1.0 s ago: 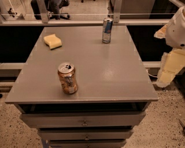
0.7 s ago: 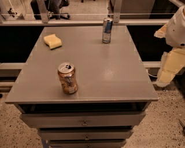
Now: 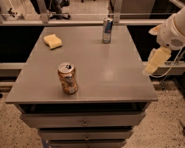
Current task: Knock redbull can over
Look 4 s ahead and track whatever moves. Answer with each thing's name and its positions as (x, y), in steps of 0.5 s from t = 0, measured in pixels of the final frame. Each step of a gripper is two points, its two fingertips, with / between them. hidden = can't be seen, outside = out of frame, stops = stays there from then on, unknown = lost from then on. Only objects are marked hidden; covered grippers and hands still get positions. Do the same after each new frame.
blue and silver Red Bull can: (107, 30) (107, 30) (107, 30) (107, 30) (107, 30) (101, 33) (90, 41) (94, 45) (97, 46)
robot gripper: (145, 73)/(150, 32) (132, 63)/(143, 30) (120, 55)/(134, 28) (109, 49)/(123, 27) (99, 42)/(112, 25) (95, 39)/(107, 23) (95, 37)/(105, 21) (102, 35)/(111, 17) (114, 35)/(122, 12)

